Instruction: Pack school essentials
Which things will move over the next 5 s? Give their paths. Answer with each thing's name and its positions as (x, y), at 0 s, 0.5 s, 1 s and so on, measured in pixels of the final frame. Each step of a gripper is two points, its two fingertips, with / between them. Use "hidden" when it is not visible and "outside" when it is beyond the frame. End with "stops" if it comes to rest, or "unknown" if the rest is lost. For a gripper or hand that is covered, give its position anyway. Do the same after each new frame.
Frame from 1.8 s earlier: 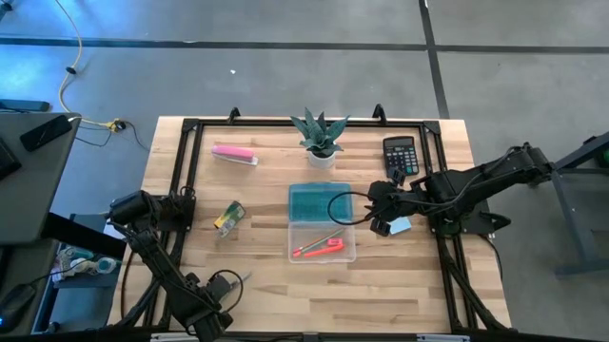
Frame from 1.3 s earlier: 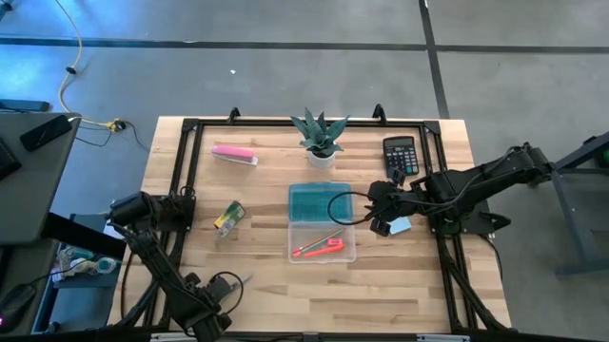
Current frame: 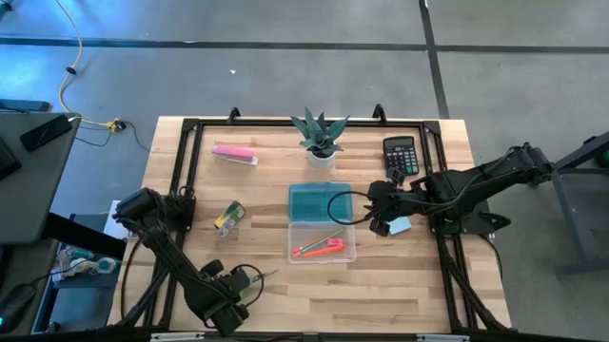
green-handled scissors: (252, 281) (260, 277) (262, 278) (263, 278) (263, 278) (263, 279) (263, 280) (262, 280) (259, 279) (257, 267) (270, 251)
robot's left gripper: (233, 289)/(234, 292) (241, 283)/(242, 284) (243, 287)/(244, 288) (239, 288)/(242, 293) (243, 281)/(249, 290) (240, 284)/(245, 292) (242, 286)/(244, 289) (240, 287)/(242, 291) (238, 287)/(240, 290) (232, 280)/(234, 283) (252, 259)/(254, 262)

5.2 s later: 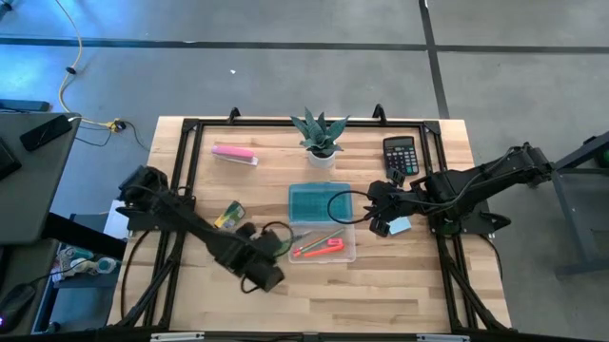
green-handled scissors: (285, 243) (314, 238) stops
robot's left gripper: (271, 251)/(273, 255) (302, 241)/(304, 245) (305, 239)/(307, 243) (303, 240)/(305, 244) (302, 238)/(305, 246) (301, 237)/(302, 244) (288, 227)/(288, 233) (275, 220)/(275, 223) (259, 211)/(259, 211) (250, 200)/(250, 200) (246, 197)/(246, 197)
robot's right gripper: (364, 207)/(368, 197) (364, 205)/(368, 196) (365, 204)/(368, 194) (365, 204)/(369, 194) (366, 204)/(369, 194) (367, 204)/(370, 194) (373, 203)/(377, 193) (377, 204)/(381, 195) (377, 202)/(382, 194) (379, 196)/(385, 189) (388, 184)/(394, 177)

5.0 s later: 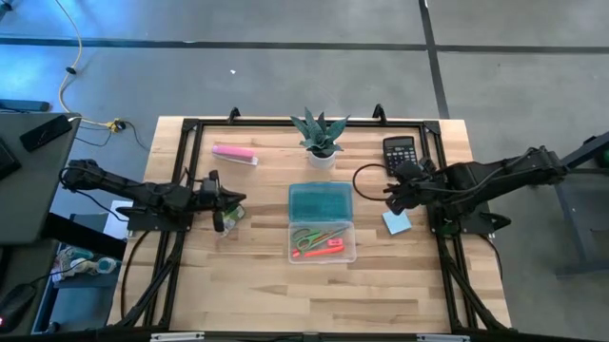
robot's right gripper: (388, 184)/(394, 177) (391, 190)/(398, 183) (395, 205)/(402, 200) (395, 208)/(402, 204) (393, 218)/(402, 212) (387, 223)/(405, 210) (387, 225)/(405, 212) (386, 223)/(404, 210) (386, 223)/(405, 211) (386, 225)/(407, 216) (388, 225)/(408, 217)

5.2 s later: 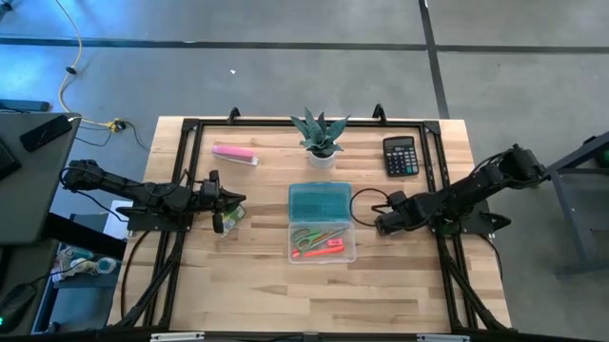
blue sticky note pad: (396, 221) (391, 221) (383, 219) (354, 224) (344, 234) (337, 241) (336, 242) stops
robot's right gripper: (388, 225)/(407, 218) (386, 225)/(402, 217) (376, 222)/(392, 213) (345, 233)/(355, 217) (334, 249)/(338, 228) (335, 254)/(338, 233) (334, 253)/(337, 232) (334, 244)/(339, 219) (340, 222)/(347, 196) (362, 194)/(371, 167) (370, 203)/(379, 179)

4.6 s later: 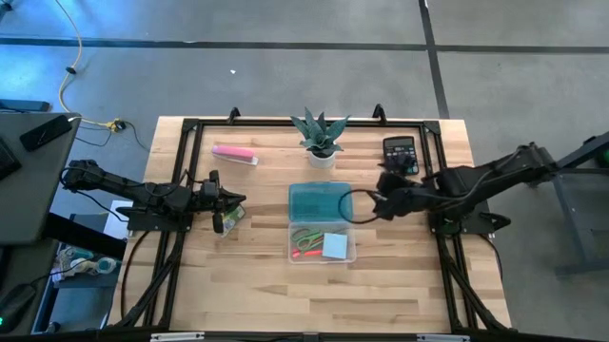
green and yellow tape dispenser: (229, 219) (229, 219) (229, 219) (229, 219) (229, 219) (229, 219) (229, 219) (229, 219) (230, 219) (233, 219) (245, 210)
robot's left gripper: (246, 198)/(246, 199) (246, 198)/(246, 199) (246, 199)/(246, 201) (244, 190)/(246, 199) (243, 184)/(244, 194) (238, 196)/(240, 204) (233, 208)/(238, 215) (227, 209)/(232, 215) (227, 211)/(233, 218) (228, 214)/(231, 217) (242, 206)/(244, 209)
robot's right gripper: (367, 192)/(378, 166) (369, 205)/(377, 181) (364, 208)/(373, 184) (364, 208)/(373, 184) (364, 208)/(372, 184) (364, 208)/(373, 184) (364, 208)/(373, 184) (364, 208)/(373, 185) (364, 208)/(373, 184) (364, 208)/(373, 185) (361, 213)/(370, 193)

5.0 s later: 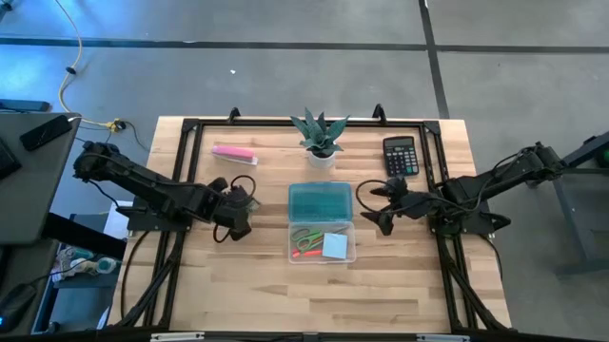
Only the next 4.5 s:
green and yellow tape dispenser: (245, 210) (261, 196) (274, 190) (281, 191) (285, 195) (285, 196) (284, 193) (287, 189) (289, 185) (289, 182)
robot's left gripper: (242, 206)/(244, 209) (259, 195)/(260, 199) (270, 189)/(271, 193) (275, 190)/(277, 194) (284, 197)/(285, 199) (285, 199)/(286, 201) (283, 195)/(284, 197) (285, 194)/(285, 196) (289, 187)/(290, 189) (290, 185)/(291, 187)
robot's right gripper: (361, 213)/(370, 193) (347, 211)/(356, 197) (339, 205)/(343, 196) (322, 225)/(325, 221) (312, 219)/(317, 219) (295, 213)/(300, 211) (295, 203)/(302, 204) (295, 187)/(303, 193) (296, 186)/(301, 191) (297, 186)/(300, 188)

